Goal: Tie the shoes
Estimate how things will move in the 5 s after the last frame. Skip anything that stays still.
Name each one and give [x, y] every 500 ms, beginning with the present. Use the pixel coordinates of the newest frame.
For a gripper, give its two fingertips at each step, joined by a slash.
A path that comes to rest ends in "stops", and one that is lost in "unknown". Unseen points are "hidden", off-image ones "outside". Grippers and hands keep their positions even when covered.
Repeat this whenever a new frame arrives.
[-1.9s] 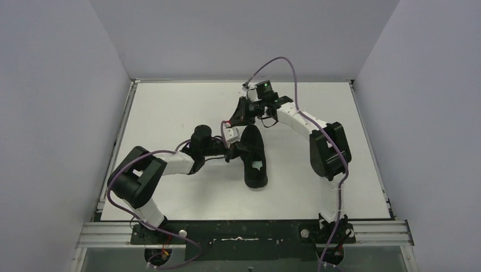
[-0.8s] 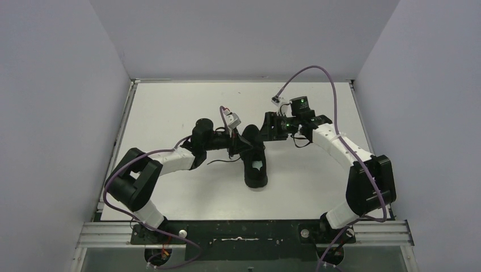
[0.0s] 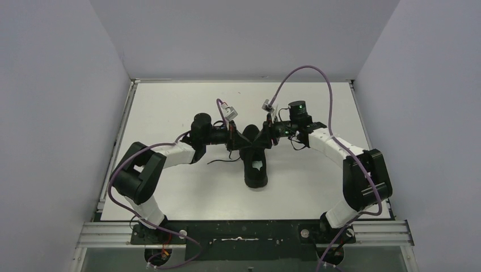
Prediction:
robot's left gripper: [252, 143]/[252, 144] [249, 140]/[250, 142] [230, 129]/[238, 138] [239, 135]/[242, 146] [238, 147]/[238, 148] [246, 159]/[247, 159] [270, 155]/[270, 154] [272, 146]/[273, 145] [267, 157]/[267, 156] [272, 159]/[282, 155] [224, 140]/[234, 149]
robot's right gripper: [252, 144]/[254, 139] [249, 142]/[250, 141] [251, 141]/[251, 140] [251, 141]/[252, 141] [251, 139]/[252, 138] [250, 135]/[251, 135] [250, 132]/[251, 132] [250, 132]/[251, 131] [246, 136]/[247, 135] [250, 132]/[251, 131] [250, 132]/[251, 131]

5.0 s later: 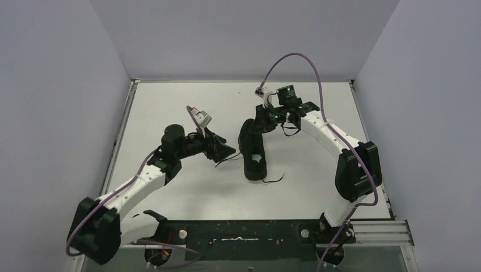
robot's left gripper: [227, 141]/[235, 149] [250, 131]/[252, 138] [255, 132]/[255, 135] [254, 132]/[255, 136] [254, 134]/[254, 135] [252, 134]/[252, 134] [252, 134]/[253, 134] [252, 134]/[253, 134] [251, 133]/[252, 133] [247, 134]/[247, 134] [245, 136]/[246, 136]
robot's right gripper: [250, 132]/[251, 131] [250, 132]/[251, 132] [249, 132]/[250, 132] [248, 131]/[249, 131] [249, 130]/[250, 130] [259, 142]/[266, 141] [260, 159]/[264, 159] [258, 161]/[260, 161] [263, 157]/[263, 157] [257, 141]/[258, 141] [255, 145]/[256, 145]

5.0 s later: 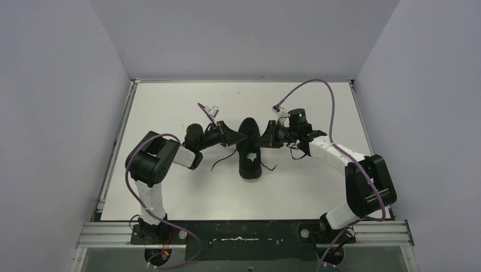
robot's right gripper: [255, 145]/[256, 145] [255, 144]/[256, 144] [254, 143]/[255, 143] [253, 142]/[254, 142] [254, 137]/[258, 138] [252, 138]/[255, 139] [251, 134]/[252, 135] [251, 135]/[252, 135] [251, 133]/[255, 134] [260, 133]/[262, 134] [250, 133]/[252, 134]

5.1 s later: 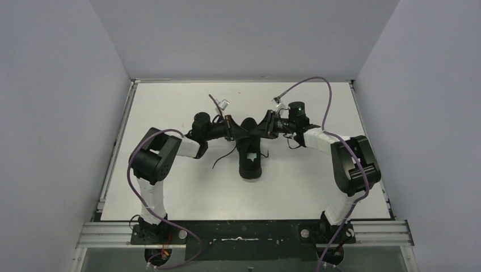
robot's left gripper: [251, 133]/[251, 133] [250, 131]/[251, 131] [248, 132]/[249, 132] [244, 124]/[248, 123] [245, 126]/[248, 126] [248, 125]/[248, 125] [239, 132]/[240, 132] [230, 139]/[230, 139] [228, 147]/[228, 147] [215, 149]/[223, 148] [178, 112]/[195, 119]
robot's right gripper: [250, 133]/[252, 134] [250, 134]/[252, 135] [250, 134]/[251, 135] [252, 134]/[252, 135] [252, 134]/[252, 135] [252, 135]/[253, 136] [266, 134]/[267, 135] [275, 135]/[276, 136] [277, 142]/[278, 143] [276, 133]/[290, 138] [307, 122]/[335, 122]

